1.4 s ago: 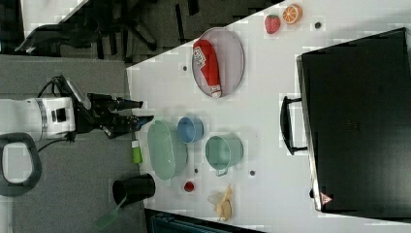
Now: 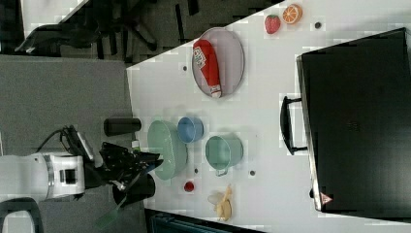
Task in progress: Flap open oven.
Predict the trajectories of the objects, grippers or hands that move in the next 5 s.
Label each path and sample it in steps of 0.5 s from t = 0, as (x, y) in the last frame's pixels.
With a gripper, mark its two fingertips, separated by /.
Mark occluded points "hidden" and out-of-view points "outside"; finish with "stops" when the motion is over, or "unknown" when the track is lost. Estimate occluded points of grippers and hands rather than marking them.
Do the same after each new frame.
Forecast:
oven door with black handle: (301, 124) (301, 124) (301, 124) (301, 124) (301, 124) (300, 124) (296, 124) (292, 124) stops
black robot gripper: (159, 154)/(163, 161) (192, 144)/(191, 149) (230, 136)/(226, 140) (276, 130)/(272, 133) (296, 128)/(291, 131) (303, 126)/(298, 128) (294, 124)/(290, 126) (285, 122)/(282, 124) (280, 121)/(277, 123) stops

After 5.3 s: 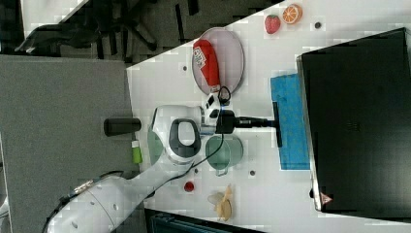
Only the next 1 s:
black robot gripper: (278, 124)/(275, 124) (229, 118)/(226, 120) (200, 115)/(196, 118)

